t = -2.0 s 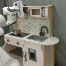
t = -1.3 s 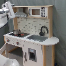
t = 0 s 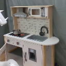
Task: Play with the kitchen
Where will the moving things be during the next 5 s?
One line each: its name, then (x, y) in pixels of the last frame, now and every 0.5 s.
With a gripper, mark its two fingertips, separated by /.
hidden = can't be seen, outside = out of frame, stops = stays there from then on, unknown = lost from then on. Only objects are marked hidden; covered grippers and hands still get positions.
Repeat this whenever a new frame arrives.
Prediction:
white robot gripper: (3, 11)/(8, 18) (0, 14)/(4, 20) (0, 19)/(2, 25) (0, 22)/(2, 28) outside outside (0, 34)/(3, 39) outside outside outside outside

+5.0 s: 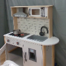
white toy oven door with window: (2, 58) (2, 58) (2, 58) (2, 58) (2, 58) (2, 58) (2, 58) (4, 58) (7, 58) (10, 58) (13, 57)
white robot gripper: outside outside outside outside outside outside outside outside outside (13, 53)/(13, 60) (14, 52)/(15, 59)

